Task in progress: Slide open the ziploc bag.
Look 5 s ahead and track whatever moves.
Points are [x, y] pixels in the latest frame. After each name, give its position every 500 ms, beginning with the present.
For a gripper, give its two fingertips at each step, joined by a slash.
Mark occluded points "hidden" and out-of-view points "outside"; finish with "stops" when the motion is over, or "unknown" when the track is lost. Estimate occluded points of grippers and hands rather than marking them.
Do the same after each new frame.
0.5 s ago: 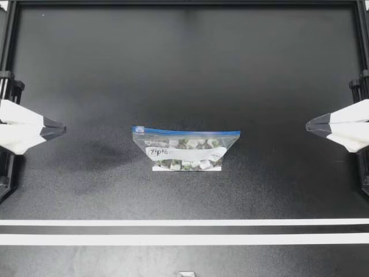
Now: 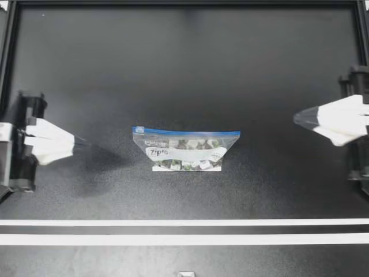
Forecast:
robot's left gripper: [81, 137]/[81, 137] [100, 131]/[100, 134] [122, 123]/[127, 147] [127, 124]/[131, 143] [130, 136]/[130, 137] [131, 138]/[131, 139] stops
robot's right gripper: [305, 117]/[305, 117] [239, 102]/[239, 102] [182, 112]/[184, 82] [155, 123]/[158, 93] [151, 139]/[152, 110] [146, 158]/[145, 131] [148, 153]/[148, 137] [158, 146]/[158, 142] [193, 143]/[193, 140] [230, 141]/[229, 138] [239, 139]/[239, 136]

